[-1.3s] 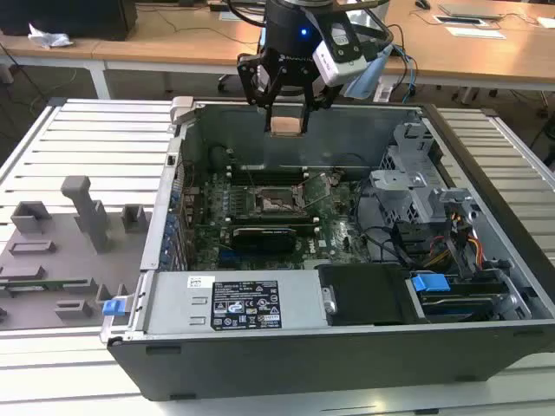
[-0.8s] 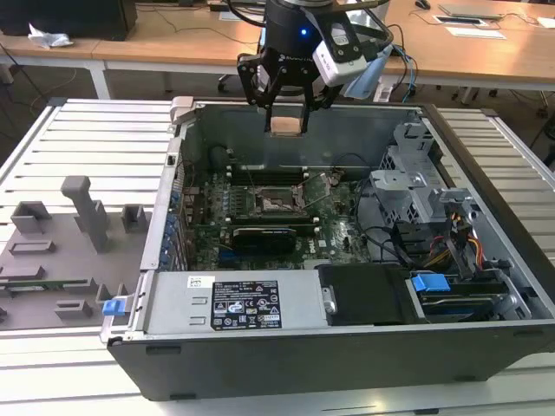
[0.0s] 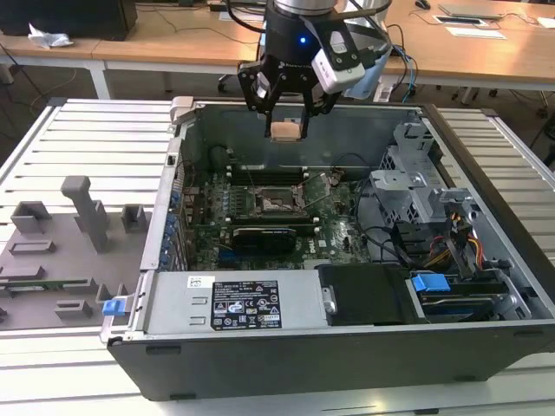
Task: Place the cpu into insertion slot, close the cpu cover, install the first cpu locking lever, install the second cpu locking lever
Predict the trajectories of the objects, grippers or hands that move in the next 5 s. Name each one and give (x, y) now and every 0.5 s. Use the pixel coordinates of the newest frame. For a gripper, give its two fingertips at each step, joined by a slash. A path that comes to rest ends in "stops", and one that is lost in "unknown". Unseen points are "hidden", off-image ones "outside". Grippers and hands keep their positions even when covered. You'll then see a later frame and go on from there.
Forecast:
square CPU chip: (285, 131) (285, 135) (285, 140) (285, 144) (284, 150) (284, 156) (284, 160) (284, 162) stops
gripper: (300, 134)/(270, 133) (300, 141)/(270, 140) (300, 145)/(270, 144) (300, 149)/(271, 148) (300, 154)/(270, 153) (299, 160)/(270, 159) (299, 164)/(270, 163) (299, 166)/(271, 164) (299, 168)/(271, 164) stops

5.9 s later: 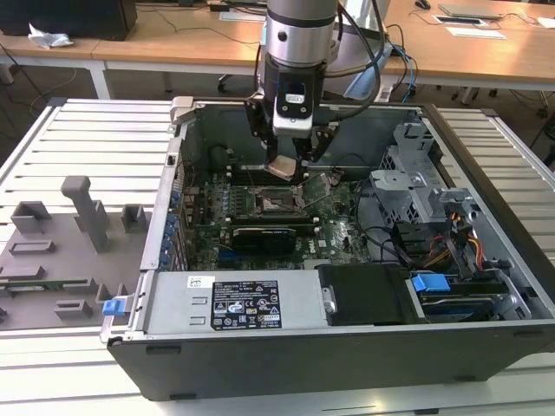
square CPU chip: (282, 167) (282, 168) (282, 169) (281, 170) (281, 171) (281, 172) (281, 173) (281, 174) (282, 176) stops
gripper: (298, 175)/(274, 164) (297, 176)/(275, 164) (296, 178)/(276, 164) (295, 180)/(278, 164) (294, 182)/(280, 164) (292, 184)/(282, 166) (291, 185)/(283, 167) (290, 186)/(284, 167) (291, 187)/(286, 168) (294, 188)/(289, 170) (293, 192)/(288, 173)

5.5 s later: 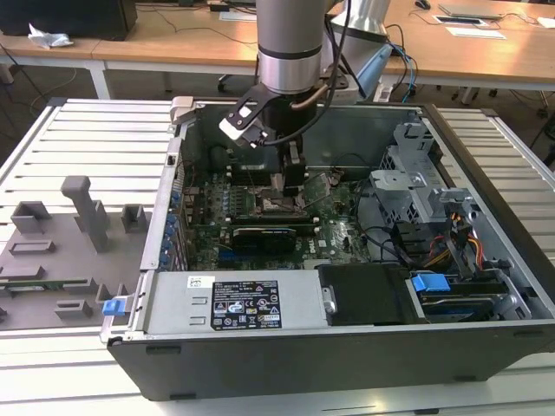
square CPU chip: (283, 183) (282, 186) (281, 189) (280, 190) (279, 191) (278, 192) (277, 194) stops
gripper: (291, 195)/(287, 177) (288, 198)/(285, 179) (286, 201)/(283, 183) (285, 203)/(282, 185) (285, 202)/(281, 184) (283, 203)/(280, 186) (282, 206)/(279, 188) (281, 208)/(278, 190) stops

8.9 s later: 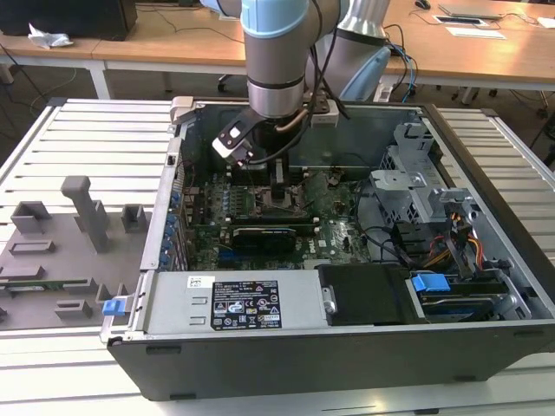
gripper: (279, 198)/(279, 198) (280, 191)/(280, 191) (280, 188)/(280, 187) (275, 188)/(275, 188) (275, 188)/(275, 188) (282, 188)/(282, 188) (282, 184)/(282, 184) (282, 184)/(282, 183) (282, 184)/(282, 183) (282, 183)/(282, 183) (283, 178)/(283, 177)

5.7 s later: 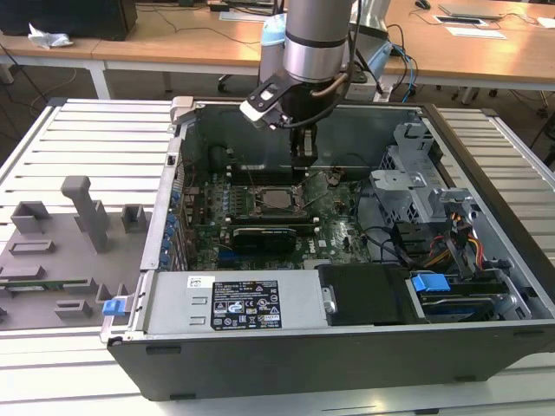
metal CPU socket cover: (314, 190) (314, 190) (314, 190) (314, 190) (313, 189) (312, 188) (311, 188) (310, 187) (307, 186) (304, 185) (302, 185)
gripper: (298, 178)/(298, 178) (316, 178)/(316, 178) (331, 178)/(331, 178) (339, 180)/(339, 180) (338, 185)/(338, 185) (338, 186)/(338, 186) (332, 186)/(332, 185) (326, 185)/(326, 184) (326, 185)/(326, 184) (322, 184)/(322, 184) (317, 183)/(317, 183)

